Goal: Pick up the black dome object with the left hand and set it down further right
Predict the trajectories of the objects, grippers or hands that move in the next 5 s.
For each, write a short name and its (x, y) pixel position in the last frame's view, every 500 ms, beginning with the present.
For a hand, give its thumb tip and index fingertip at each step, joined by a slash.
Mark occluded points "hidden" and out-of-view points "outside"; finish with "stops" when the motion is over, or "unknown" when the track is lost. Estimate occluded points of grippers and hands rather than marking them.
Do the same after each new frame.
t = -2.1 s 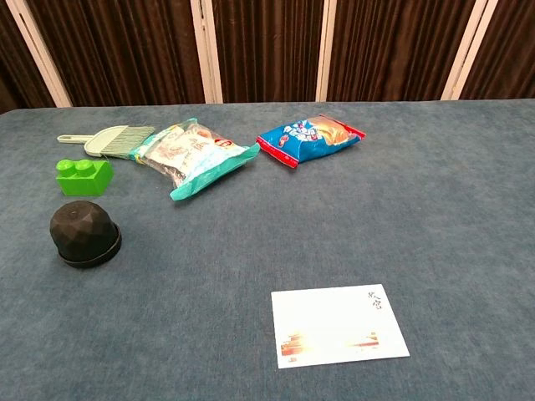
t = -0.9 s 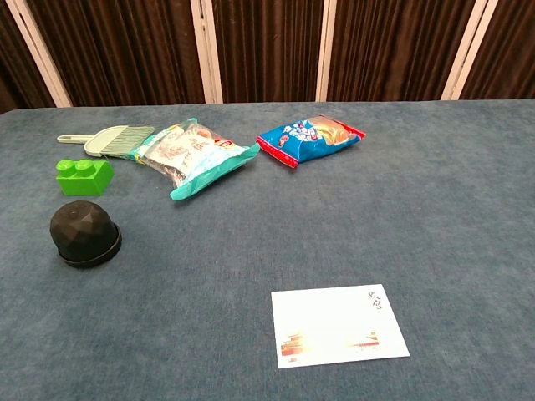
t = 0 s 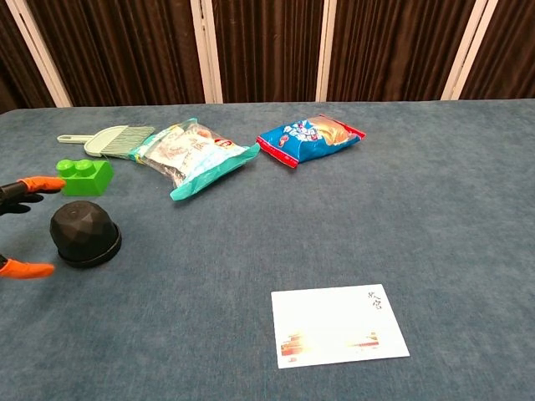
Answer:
black faceted dome cup: (84, 231) (84, 231) (84, 231) (84, 232) (81, 233) (78, 226) (74, 205) (50, 142) (33, 160) (39, 98) (51, 72)
round black dice tray: (90, 245) (90, 245) (90, 245) (91, 245) (88, 246) (85, 239) (83, 217) (64, 160) (42, 177) (52, 119) (67, 94)
left robot hand with orange fingertips: (53, 269)/(64, 183) (75, 271)/(83, 191) (94, 271)/(101, 192) (97, 269)/(105, 193) (93, 268)/(102, 193) (91, 261)/(98, 185) (88, 240)/(95, 164) (67, 181)/(82, 109) (45, 196)/(66, 141) (53, 141)/(77, 78) (72, 117)/(95, 57)

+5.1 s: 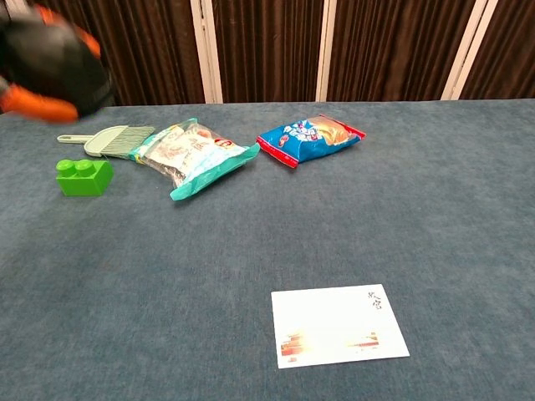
black faceted dome cup: (53, 67) (39, 107) (58, 192) (78, 214) (83, 219) (84, 219) (84, 219) (84, 216) (89, 190) (122, 167) (149, 196)
round black dice tray: (70, 89) (49, 121) (67, 207) (85, 228) (89, 231) stops
left robot hand with orange fingertips: (76, 113)/(99, 53) (48, 140)/(72, 97) (72, 226)/(88, 174) (85, 231)/(99, 176) (80, 222)/(96, 172) (80, 227)/(97, 174) (83, 233)/(100, 177) (86, 225)/(103, 177) (91, 198)/(108, 157) (123, 176)/(138, 134) (153, 203)/(167, 165)

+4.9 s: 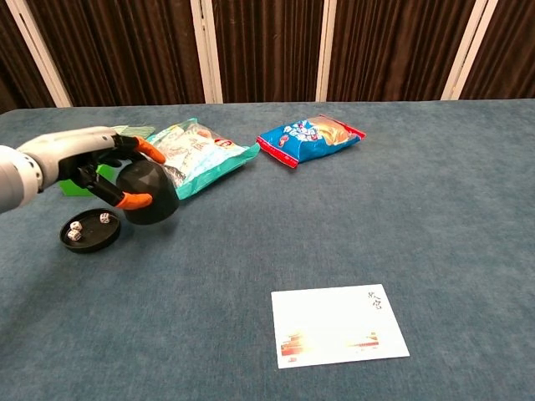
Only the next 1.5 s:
black faceted dome cup: (147, 192) (157, 213) stops
left robot hand with orange fingertips: (151, 199)/(164, 160) (161, 222)/(177, 183) (137, 217)/(155, 136) outside

